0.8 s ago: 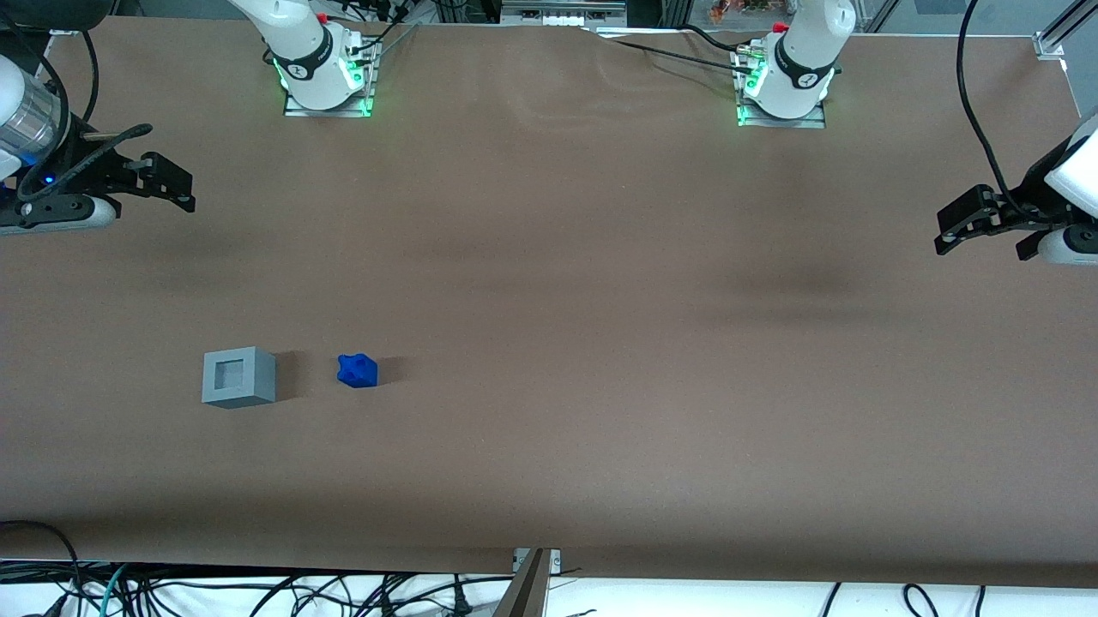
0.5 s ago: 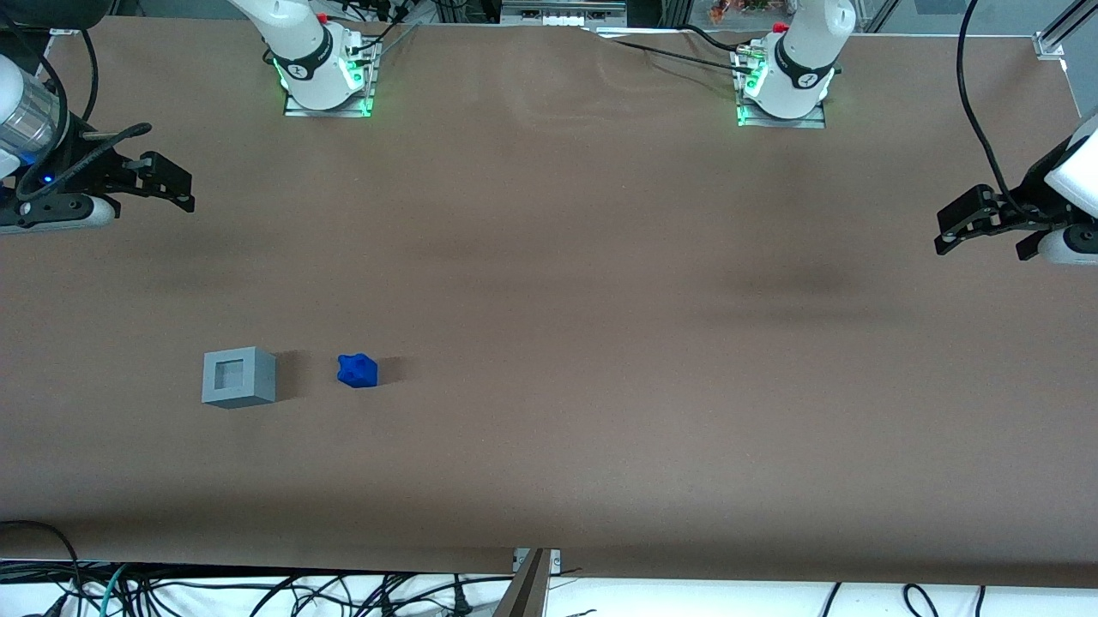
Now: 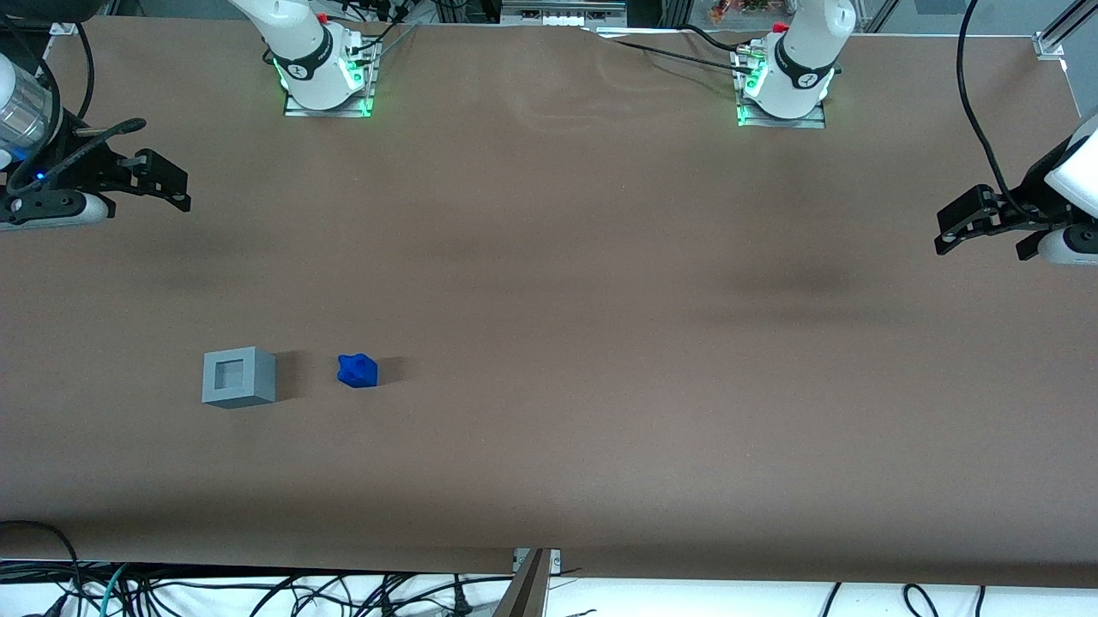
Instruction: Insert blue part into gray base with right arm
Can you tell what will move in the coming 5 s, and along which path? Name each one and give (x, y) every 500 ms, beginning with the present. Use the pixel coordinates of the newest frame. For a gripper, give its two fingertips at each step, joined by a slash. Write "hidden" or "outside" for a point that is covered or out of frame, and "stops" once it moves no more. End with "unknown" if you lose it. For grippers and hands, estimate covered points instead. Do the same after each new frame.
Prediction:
gripper: (116, 212)/(184, 206) (115, 212)/(184, 206) (115, 212)/(183, 206) (114, 211)/(182, 205) (111, 210)/(180, 204) (115, 212)/(183, 206) (122, 220)/(189, 213) (220, 300)/(277, 299) (313, 363)/(360, 364) (336, 375)/(377, 376) (349, 375)/(373, 375)

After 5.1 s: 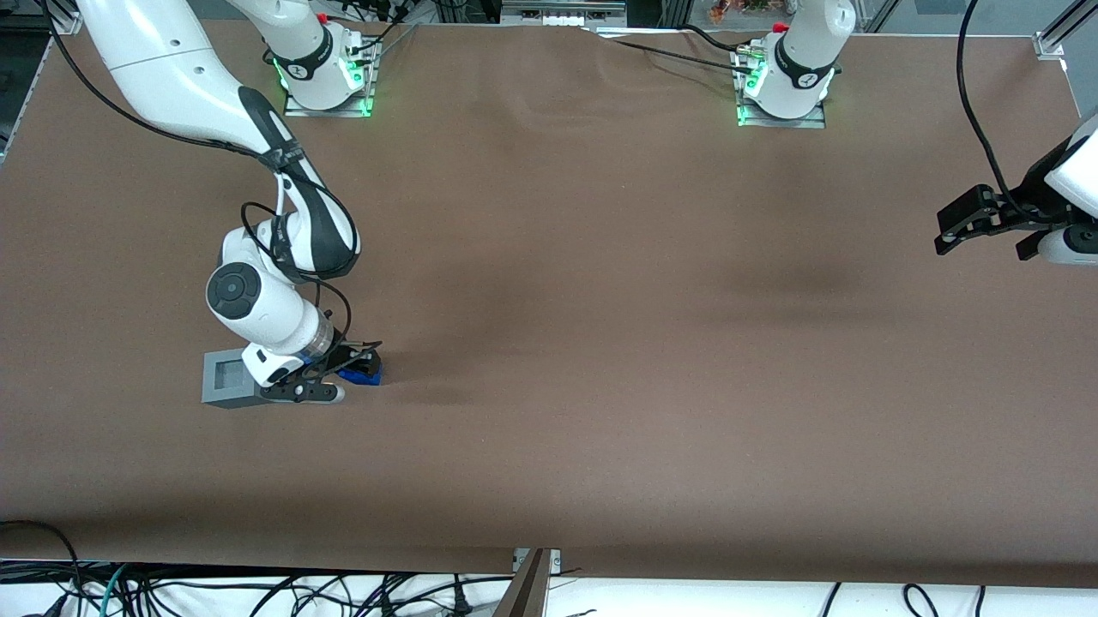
blue part: (357, 370) (256, 356) (217, 356) (209, 367) (212, 368) stops
gripper: (347, 373)/(371, 374) (238, 355)/(267, 348) (203, 362)/(230, 353) (196, 374)/(223, 366) (198, 376)/(224, 370) (199, 377)/(225, 371) (200, 380)/(227, 375) (203, 382)/(230, 377) (168, 384)/(218, 376) (131, 340)/(190, 330) (73, 229)/(144, 217)

